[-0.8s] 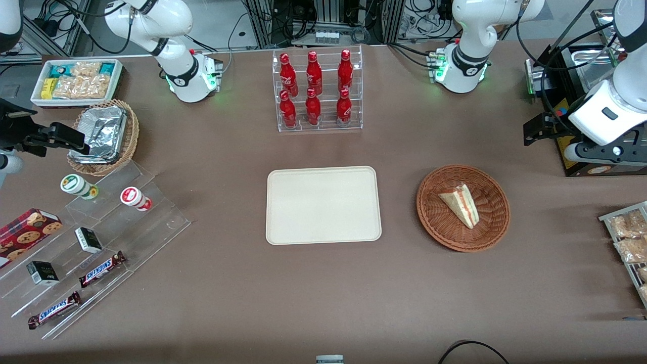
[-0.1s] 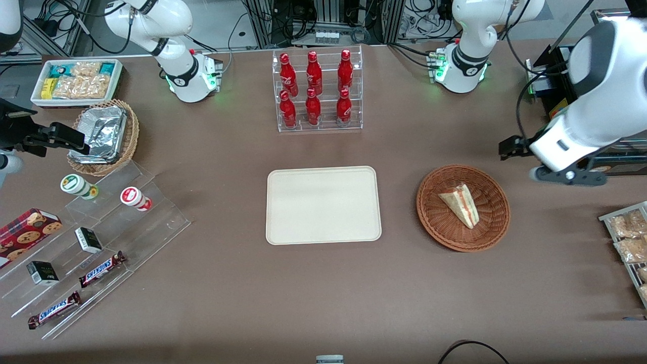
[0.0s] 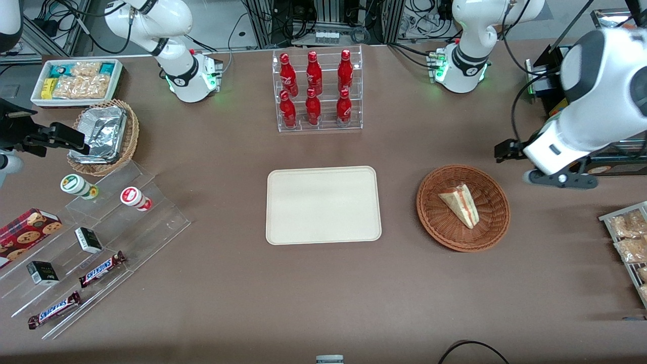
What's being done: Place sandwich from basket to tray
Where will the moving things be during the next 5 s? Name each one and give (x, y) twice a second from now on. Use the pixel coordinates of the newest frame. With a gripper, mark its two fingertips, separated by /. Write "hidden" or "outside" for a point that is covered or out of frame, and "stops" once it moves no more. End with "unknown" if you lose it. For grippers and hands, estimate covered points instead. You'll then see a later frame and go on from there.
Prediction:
triangular sandwich: (461, 205) (461, 205) (461, 205) (461, 205) (461, 205) (462, 205) (463, 206) (461, 207) (421, 209) (381, 211) (344, 208)
gripper: (499, 160)/(535, 163) (474, 171)/(506, 174) (467, 178)/(497, 175) (455, 187)/(478, 174) (455, 200)/(469, 180) (451, 201)/(466, 182) (454, 199)/(461, 192) (460, 195)/(463, 192) (429, 190)/(433, 189) (381, 194)/(385, 193) (340, 193)/(344, 192)

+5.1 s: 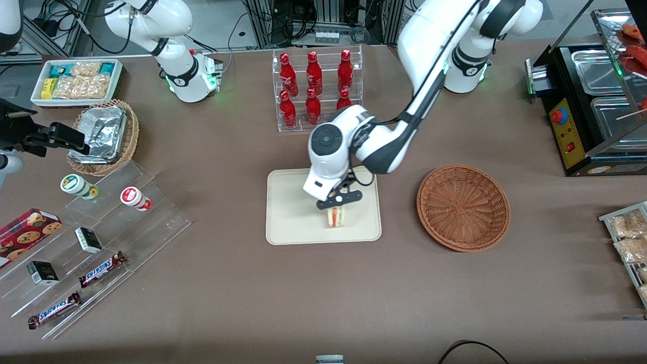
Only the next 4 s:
triangular sandwich: (336, 206) (321, 202) stops
gripper: (333, 192)/(337, 191) (318, 189)/(322, 187) (316, 192)/(322, 190) (304, 194)/(328, 186) (315, 184)/(344, 174) (343, 193)/(374, 182) (398, 193)/(431, 185) (455, 174)/(491, 173) (504, 142)/(544, 144)

